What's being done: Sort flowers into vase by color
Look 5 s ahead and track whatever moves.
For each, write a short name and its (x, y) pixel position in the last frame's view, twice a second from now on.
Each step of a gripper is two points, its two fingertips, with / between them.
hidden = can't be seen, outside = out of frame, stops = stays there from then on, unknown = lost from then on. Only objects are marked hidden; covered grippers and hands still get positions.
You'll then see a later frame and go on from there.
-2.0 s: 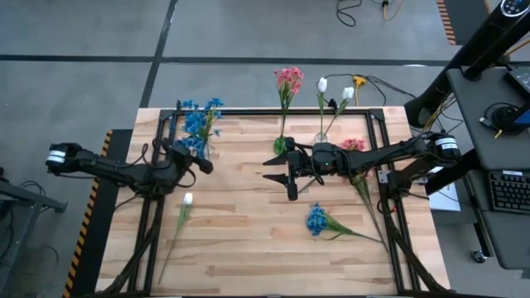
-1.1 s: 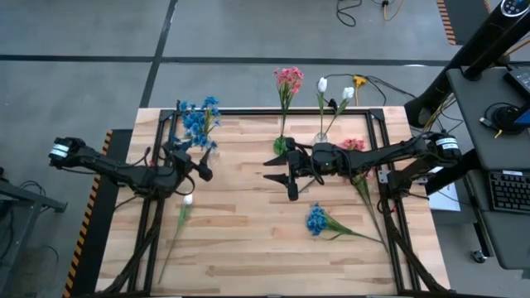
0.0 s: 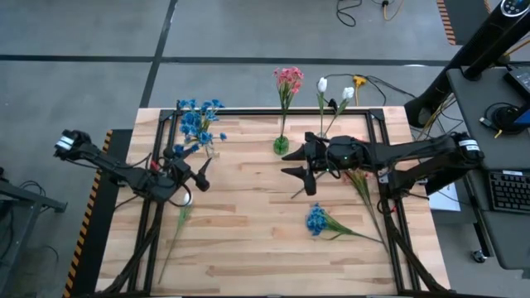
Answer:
pink flower sprig: (336, 162) (336, 162) (336, 162) (336, 162) (336, 162) (336, 162) (336, 162) (338, 164) (341, 168) (333, 158) (324, 147)
pink flower sprig: (364, 192) (364, 192) (364, 192) (364, 192) (364, 192) (364, 192) (364, 192) (365, 195) (367, 200) (367, 206) (368, 211)
robot's left gripper: (198, 146)/(211, 158) (202, 159)/(212, 173) (209, 176)/(215, 190) (221, 183)/(226, 199) (257, 183)/(263, 198) (293, 184)/(298, 198) (301, 177)/(305, 190) (302, 183)/(304, 193) (301, 186)/(301, 186) (299, 178)/(299, 178) (284, 170)/(284, 170)
robot's right gripper: (281, 169)/(282, 159) (297, 170)/(299, 162) (320, 185)/(324, 179) (323, 187)/(327, 180) (341, 186)/(346, 179) (338, 179)/(343, 172) (333, 178)/(337, 171) (330, 176)/(334, 169) (330, 176)/(334, 169) (330, 175)/(334, 168) (324, 171)/(327, 163)

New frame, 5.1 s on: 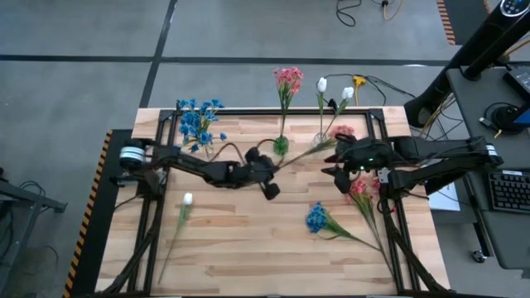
pink flower sprig: (322, 145) (314, 137) (306, 128) (317, 136) (317, 132) (315, 136) (312, 141) (310, 147) (298, 134) (287, 120) (277, 109)
robot's left gripper: (279, 168)/(279, 168) (268, 173)/(268, 173) (256, 169)/(256, 169) (262, 172)/(262, 172) (263, 171)/(263, 171) (271, 175)/(271, 175) (270, 174)/(270, 174) (270, 173)/(273, 182) (266, 181)/(268, 191) stops
robot's right gripper: (322, 169)/(325, 161) (325, 167)/(324, 157) (327, 188)/(323, 176) (288, 180)/(289, 171) (283, 167)/(287, 154) (278, 168)/(281, 155) (280, 162)/(280, 161) (278, 154)/(279, 154) (283, 128)/(283, 128) (278, 122)/(278, 122) (278, 119)/(278, 119)

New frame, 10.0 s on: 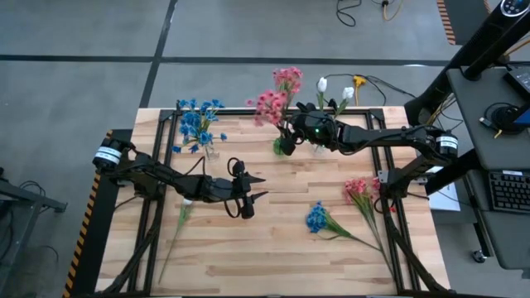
pink flower sprig: (271, 116) (252, 123) stops
white tulip: (179, 227) (179, 227) (179, 227) (179, 227) (179, 227) (179, 227) (180, 227) (185, 228) (212, 225) (249, 215) (263, 202)
robot's left gripper: (265, 181)/(267, 191) (265, 181)/(267, 191) (265, 184)/(267, 194) (236, 207)/(239, 217) (184, 220)/(192, 226) (178, 220)/(186, 225) (180, 223)/(185, 227) (184, 224)/(184, 224) (217, 221)/(217, 222) (266, 217)/(266, 217) (277, 193)/(277, 194)
robot's right gripper: (277, 125)/(282, 118) (280, 127)/(286, 117) (293, 139)/(299, 129) (310, 169)/(314, 159) (310, 175)/(313, 164) (310, 175)/(313, 164) (310, 175)/(313, 164) (311, 175)/(315, 164) (316, 180)/(319, 169) (298, 195)/(299, 183) (279, 204)/(279, 191)

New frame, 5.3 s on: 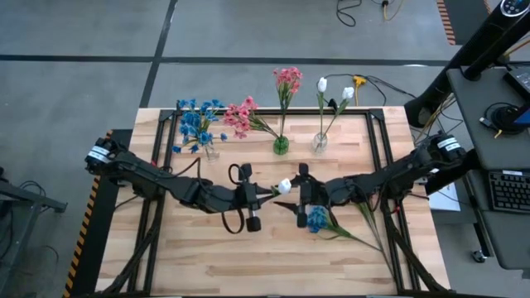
white tulip: (272, 195) (275, 191) (279, 187) (305, 150) (327, 115) (333, 105) (334, 102) (332, 104) (331, 108) (328, 115) (327, 116)
robot's left gripper: (278, 193)/(278, 193) (279, 192)/(279, 192) (278, 189)/(279, 195) (260, 183)/(262, 196) (252, 180)/(254, 193) stops
robot's right gripper: (274, 201)/(275, 187) (274, 194)/(274, 190) (274, 192)/(274, 192) (298, 157)/(298, 157) (322, 118)/(322, 118) (327, 109)/(327, 109) (330, 107)/(330, 107) (329, 107)/(329, 107) (328, 110)/(331, 107) (332, 116)/(340, 111) (332, 136)/(339, 131)

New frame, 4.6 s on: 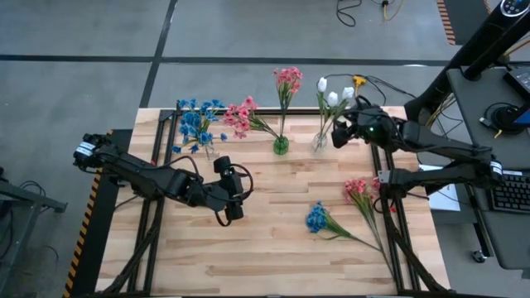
pink flower sprig: (368, 212) (368, 212) (368, 212) (368, 212) (368, 212) (368, 212) (368, 212) (368, 212) (349, 210) (341, 209) (338, 209)
robot's left gripper: (249, 176)/(253, 189) (246, 180)/(249, 193) (236, 190)/(238, 203) (236, 188)/(239, 200) (237, 184)/(240, 197) stops
robot's right gripper: (335, 119)/(343, 114) (330, 142)/(336, 138) (341, 174)/(348, 168) (350, 199)/(360, 191) (364, 222)/(376, 212) (364, 218)/(377, 208) (358, 216)/(371, 208) (355, 214)/(364, 208) (342, 208)/(344, 206) (339, 205)/(345, 198) (341, 219)/(349, 208)

